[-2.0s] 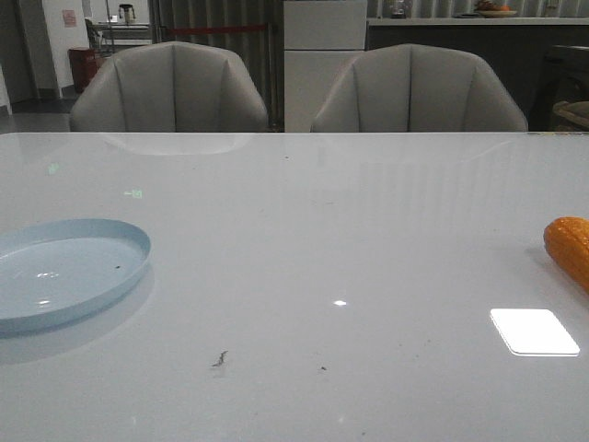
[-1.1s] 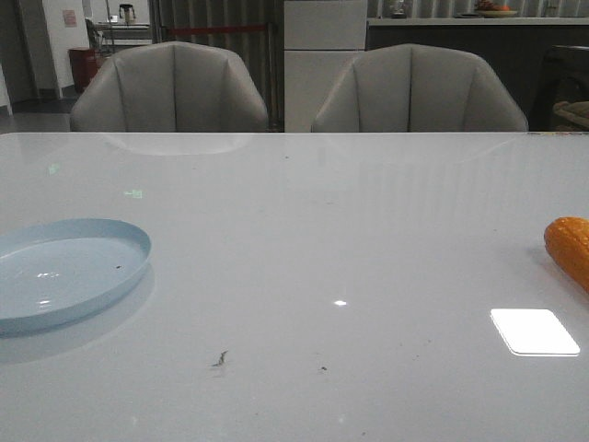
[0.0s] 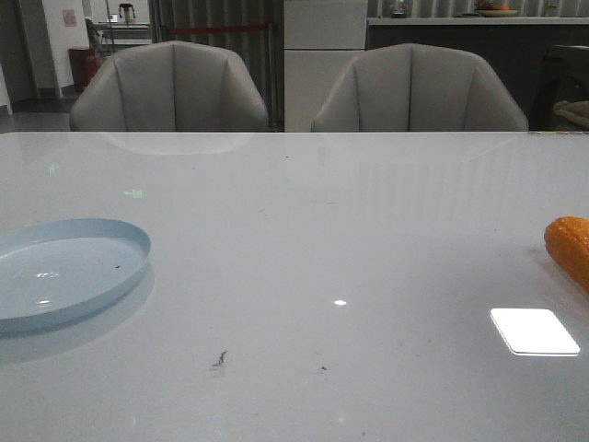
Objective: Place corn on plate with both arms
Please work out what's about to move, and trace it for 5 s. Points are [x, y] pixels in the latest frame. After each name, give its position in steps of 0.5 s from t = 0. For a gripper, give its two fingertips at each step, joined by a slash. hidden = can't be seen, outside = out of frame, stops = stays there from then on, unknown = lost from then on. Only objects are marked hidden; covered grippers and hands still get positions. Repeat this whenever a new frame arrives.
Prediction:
light blue plate: [48, 274] [48, 274] [48, 274] [48, 274] [48, 274] [45, 272] [107, 164] [183, 175] [245, 224] [306, 272] [306, 276]
robot's left gripper: outside outside outside outside outside outside [22, 172]/[34, 168] [185, 110]/[196, 105] [257, 221]/[268, 218] [223, 267]/[235, 265] [218, 251]/[250, 248]

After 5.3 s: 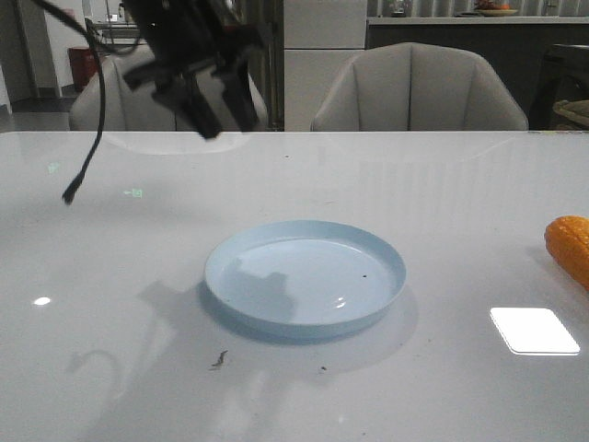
orange corn cob: [587, 257] [587, 257] [587, 257] [587, 257] [587, 257] [587, 257] [587, 257] [575, 224] [413, 106] [306, 232] [305, 250]
robot's left gripper: [224, 132]/[254, 125] outside outside outside outside stops
robot's right gripper: outside outside outside outside outside outside [578, 259]/outside [560, 226]/outside [384, 92]/[425, 88] [265, 223]/[306, 210] [264, 259]/[310, 242]

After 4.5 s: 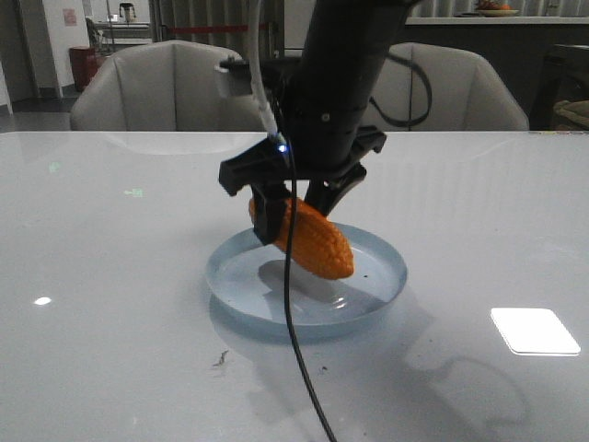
orange corn cob: [303, 236] [305, 251] [307, 262] stops
robot's right gripper: [265, 227]/[306, 214] [264, 258]/[310, 241] [255, 118]/[302, 108] outside outside outside stops

